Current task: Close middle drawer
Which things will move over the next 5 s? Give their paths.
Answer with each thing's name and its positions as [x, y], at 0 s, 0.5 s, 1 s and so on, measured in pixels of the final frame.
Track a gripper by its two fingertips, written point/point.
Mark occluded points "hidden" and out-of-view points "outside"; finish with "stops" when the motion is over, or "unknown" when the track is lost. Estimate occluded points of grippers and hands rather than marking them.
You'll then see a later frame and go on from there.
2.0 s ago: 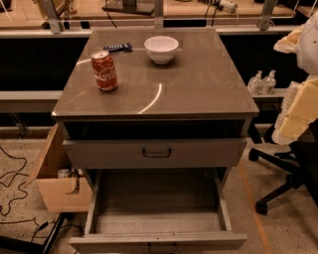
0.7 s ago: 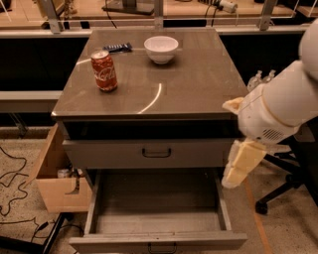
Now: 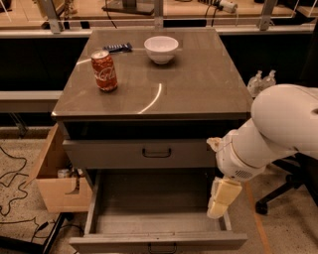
robot gripper: [207, 141]/[212, 216] [207, 145]/[212, 218] [204, 156]/[211, 222] [201, 173]/[208, 228] [199, 195]/[204, 227] [199, 213]/[201, 225] [199, 220]/[200, 227] [197, 224]/[199, 231] [197, 231]/[199, 238] [199, 238]/[201, 245] [199, 244]/[201, 249]

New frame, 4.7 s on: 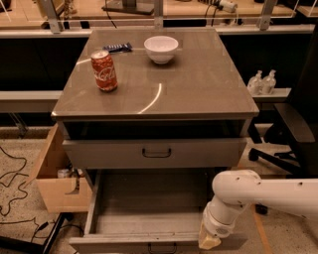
gray drawer with black handle: [158, 213] [158, 213] [158, 213] [158, 213] [158, 210] [158, 207] [158, 204] [158, 200] [158, 196] [158, 193] [158, 191]
robot gripper: [199, 241]/[201, 248] [199, 246]/[200, 250] [198, 251]/[200, 252] [197, 252]/[199, 252] [194, 250]/[196, 252] [194, 244]/[196, 250] [194, 237]/[196, 243] [194, 230]/[196, 235] [193, 225]/[195, 229] [191, 220]/[193, 224] [189, 215]/[191, 219]

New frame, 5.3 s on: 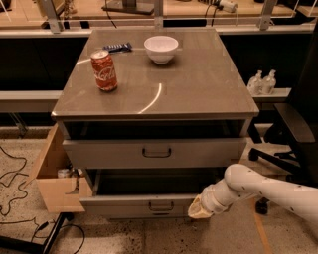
gray drawer with black handle: [158, 190] [158, 190] [158, 190] [158, 190] [158, 190] [158, 190] [158, 190] [158, 189] [158, 188] [158, 186] [158, 184]
robot gripper: [188, 212]/[190, 216] [190, 218]/[192, 222] [191, 229]/[193, 233] [189, 233]/[192, 238] [186, 230]/[188, 235] [183, 226]/[185, 231] [181, 221]/[183, 225] [180, 216]/[182, 220] [179, 210]/[181, 213] [179, 205]/[180, 208] [179, 200]/[181, 204]

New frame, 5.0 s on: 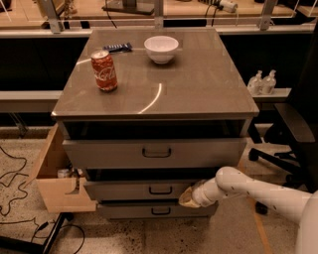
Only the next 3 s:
robot gripper: [179, 200]/[181, 204] [180, 199]/[182, 202] [185, 201]/[187, 204] [192, 205]/[194, 208] [203, 207]/[205, 210] [215, 207]/[217, 211] [227, 207]/[230, 212]

